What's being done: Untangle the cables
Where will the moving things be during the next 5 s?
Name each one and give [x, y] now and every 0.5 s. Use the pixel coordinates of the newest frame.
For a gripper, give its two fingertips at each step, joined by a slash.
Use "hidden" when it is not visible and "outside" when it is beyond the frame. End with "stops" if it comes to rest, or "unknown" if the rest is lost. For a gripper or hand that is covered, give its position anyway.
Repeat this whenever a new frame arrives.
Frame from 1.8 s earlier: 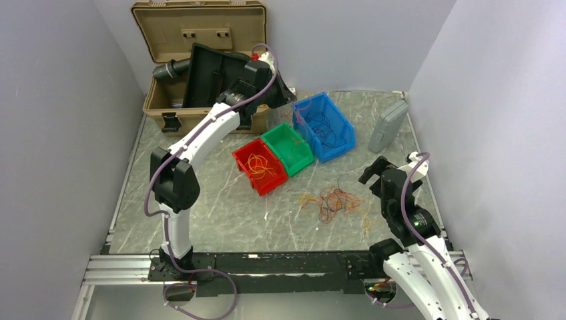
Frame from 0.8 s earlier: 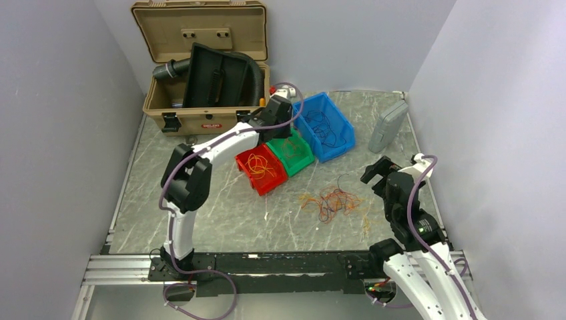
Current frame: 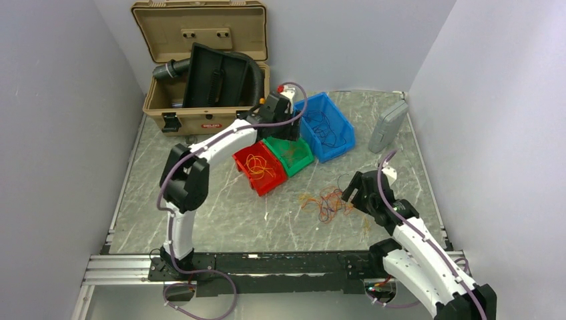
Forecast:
long yellow cable: [341, 209] [322, 211] [308, 214] [307, 213] [306, 213] [304, 211] [300, 201] [310, 165] [359, 143] [354, 139] [338, 146]
long orange cable: [333, 203] [315, 207] [304, 207] [303, 207] [302, 208] [299, 208] [296, 207] [308, 208] [328, 225] [332, 217] [333, 205]
short yellow cable: [311, 201] [296, 202] [283, 205] [283, 205] [283, 205] [283, 206] [286, 207] [294, 209] [322, 227] [325, 220] [322, 211]
thin orange cable: [329, 206] [312, 209] [299, 209] [299, 209] [298, 209] [296, 210] [295, 209] [305, 209] [331, 210] [334, 205] [333, 200]
dark purple cable: [333, 200] [316, 206] [300, 209] [300, 209] [299, 209] [297, 210] [294, 210] [304, 209] [332, 202] [334, 199] [334, 195]
robot's left gripper: [281, 133]/[298, 137] [287, 128]/[304, 135] [282, 165]/[297, 176] [286, 181]/[299, 191] [284, 185]/[298, 195] [279, 188]/[293, 198] [274, 188]/[288, 200] [288, 187]/[300, 198] [312, 220]/[318, 225] [309, 223]/[316, 228] [287, 180]/[301, 196]
robot's right gripper: [344, 193]/[363, 203] [326, 203]/[330, 204] [310, 188]/[333, 192] [321, 213]/[346, 218] [320, 225]/[346, 230] [327, 228]/[329, 228] [307, 200]/[307, 200] [320, 151]/[320, 151] [368, 109]/[369, 109] [379, 89]/[379, 90] [349, 127]/[349, 127]

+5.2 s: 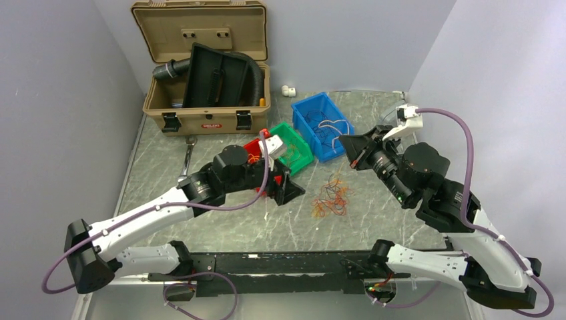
long yellow cable: [331, 149] [328, 149] [325, 152] [288, 136] [274, 126] [262, 117] [251, 110] [247, 111] [247, 111] [240, 107] [237, 107]
long orange cable: [333, 200] [331, 201] [331, 201] [317, 201] [315, 202] [313, 202] [309, 202] [299, 204] [293, 208] stops
short yellow cable: [321, 208] [320, 208] [319, 208] [313, 209] [309, 210] [306, 211] [303, 212] [299, 214] [296, 216] stops
thin orange cable: [333, 198] [331, 199] [330, 199] [313, 196] [311, 196] [310, 196] [306, 197] [293, 201] [281, 205] stops
dark purple cable: [334, 194] [332, 195] [331, 195] [309, 186] [307, 186] [306, 188] [300, 193] [280, 205] [266, 210] [270, 213] [273, 215]
robot's left gripper: [291, 171]/[305, 190] [322, 161]/[330, 177] [336, 169]/[336, 169] [312, 155]/[312, 155] [311, 154]/[311, 154] [306, 144]/[306, 144] [268, 116]/[268, 116] [269, 124]/[269, 124] [269, 121]/[269, 121] [262, 116]/[262, 116] [256, 115]/[256, 115]
robot's right gripper: [341, 136]/[342, 136] [332, 137]/[333, 137] [313, 142]/[332, 141] [329, 169]/[352, 170] [291, 193]/[309, 181] [300, 177]/[301, 176] [354, 191]/[355, 192] [308, 193]/[334, 188] [276, 202]/[296, 189] [296, 195]/[296, 195] [312, 192]/[333, 191]

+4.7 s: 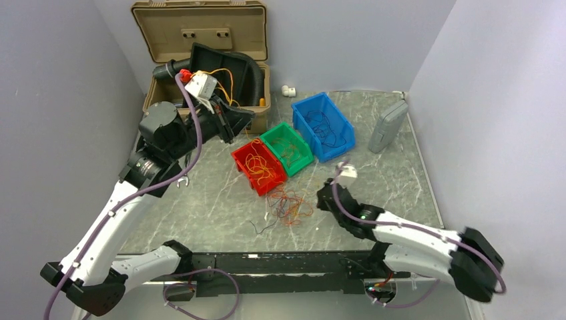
long yellow cable: [235, 106] [238, 108] [238, 106] [237, 100] [235, 92] [249, 124] [256, 151] [257, 163] [257, 162] [255, 157] [255, 156]
long orange cable: [291, 208] [289, 208] [291, 209] [306, 209] [325, 209] [331, 210] stops
short yellow cable: [293, 216] [293, 216] [293, 216] [303, 214] [314, 213] [318, 212] stops
thin orange cable: [283, 204] [282, 204] [283, 206] [301, 205] [320, 203] [327, 204] stops
dark purple cable: [273, 215] [273, 215] [273, 216] [294, 207] [319, 197] [326, 192] stops
robot's left gripper: [254, 113]/[254, 113] [258, 116]/[258, 116] [259, 115]/[259, 115] [257, 113]/[257, 113] [254, 110]/[254, 110] [262, 127]/[262, 127] [260, 147]/[260, 147] [254, 168]/[254, 168] [247, 163]/[259, 165] [237, 155]/[253, 158] [243, 140]/[263, 139]
robot's right gripper: [318, 192]/[318, 192] [301, 196]/[322, 189] [265, 187]/[280, 173] [278, 180]/[278, 180] [342, 189]/[342, 189] [344, 182]/[367, 193] stops

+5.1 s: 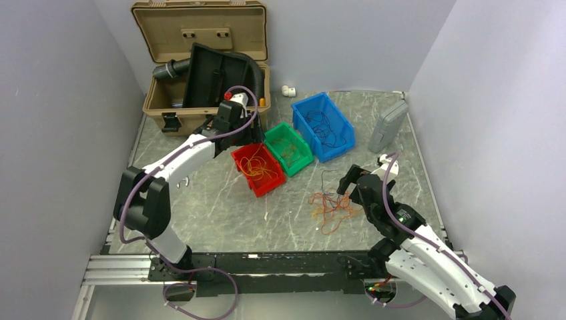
long yellow cable: [255, 156] [255, 155] [257, 159] [257, 164] [257, 168] [256, 169] hidden hidden hidden [253, 166] [253, 166]
long orange cable: [333, 210] [333, 210] [333, 210] [333, 210] [333, 210] [332, 210] [325, 210] [301, 190] [310, 184] [356, 127] [387, 117]
short yellow cable: [319, 212] [319, 212] [319, 212] [319, 212] [319, 212] [319, 212] [319, 212] [307, 211] [308, 215] [309, 223] [305, 227]
thin orange cable: [330, 204] [330, 204] [330, 204] [330, 204] [330, 204] [328, 204] [322, 204] [300, 198] [307, 196] [307, 207] [297, 213]
dark purple cable: [329, 190] [329, 190] [329, 190] [329, 190] [329, 190] [329, 190] [326, 189] [308, 189] [320, 193] [322, 201] [315, 204]
robot's left gripper: [245, 140]/[264, 137] [254, 138]/[254, 138] [248, 141]/[248, 141] [253, 170]/[253, 170] [248, 164]/[258, 165] [260, 163]/[278, 170] [279, 180]/[293, 191] [283, 179]/[295, 191] [297, 181]/[308, 189] [310, 202]/[313, 204] [294, 208]/[294, 208]
robot's right gripper: [342, 179]/[366, 188] [344, 177]/[368, 186] [342, 178]/[366, 186] [342, 178]/[366, 186] [342, 178]/[366, 187] [343, 199]/[359, 205] [336, 199]/[336, 199] [307, 167]/[307, 167] [310, 154]/[310, 154] [378, 97]/[378, 96] [413, 85]/[413, 85]

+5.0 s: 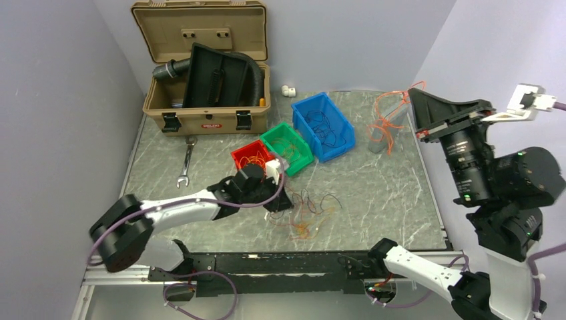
long orange cable: [389, 117] [336, 133] [296, 144] [291, 150] hidden [289, 154] stops
short yellow cable: [305, 227] [285, 218] [283, 218] [279, 218] [279, 218] [279, 218] [277, 219] [276, 220] [273, 219] stops
thin orange cable: [296, 214] [271, 209] [267, 210] [263, 210] [263, 210] [263, 210] [265, 205] [268, 199] [238, 182] [221, 176] [211, 175]
dark purple cable: [314, 204] [290, 203] [284, 204] [279, 203] [279, 203] [278, 203] [276, 200] [273, 196] [241, 174] [223, 167] [214, 167]
robot's left gripper: [293, 206]/[293, 206] [273, 194]/[273, 194] [262, 195]/[262, 195] [259, 195]/[259, 195] [258, 196]/[258, 196] [261, 194]/[261, 194] [268, 187]/[268, 187] [269, 180]/[269, 180] [249, 164]/[249, 164] [213, 153]/[213, 153] [209, 157]/[209, 157]
robot's right gripper: [410, 87]/[410, 87] [342, 104]/[342, 104] [305, 114]/[306, 114] [289, 125]/[289, 125] [285, 153]/[293, 153] [289, 154]/[311, 151] [292, 203]/[309, 193] [288, 203]/[307, 197] [281, 210]/[305, 209] [270, 205]/[296, 204] [279, 208]/[304, 210]

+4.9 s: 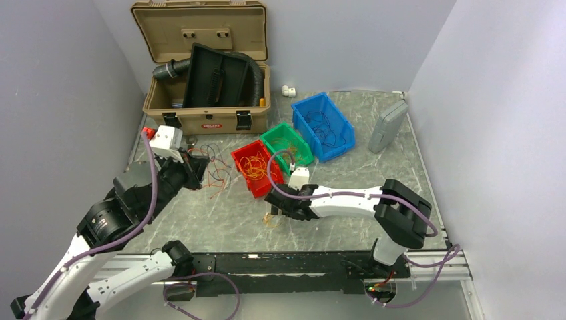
short yellow cable: [270, 218] [270, 225] [273, 212] [271, 180] [260, 158] [259, 168] stops
thin orange cable: [211, 174] [211, 177] [211, 180] [210, 182] [209, 189] [209, 196] [227, 201] [255, 201] [266, 199] [263, 191] [241, 189]
dark purple cable: [214, 166] [213, 168] [212, 171] [212, 173] [210, 180] [210, 186] [231, 192] [260, 193] [273, 192] [279, 190] [342, 186]
robot's left gripper: [209, 157]/[209, 157] [207, 159]/[207, 159] [205, 162]/[205, 162] [205, 164]/[205, 164] [202, 172]/[202, 172] [203, 179]/[203, 179] [224, 182]/[224, 182] [262, 178]/[262, 178] [272, 178]/[272, 178] [252, 170]/[252, 170] [218, 167]/[218, 167]
robot's right gripper: [279, 207]/[304, 209] [288, 210]/[291, 210] [285, 195]/[285, 195] [276, 151]/[276, 151] [263, 144]/[263, 143] [254, 165]/[269, 158] [254, 163]/[273, 151] [279, 202]/[289, 184] [282, 201]/[285, 193] [293, 183]/[294, 183] [337, 165]/[338, 165]

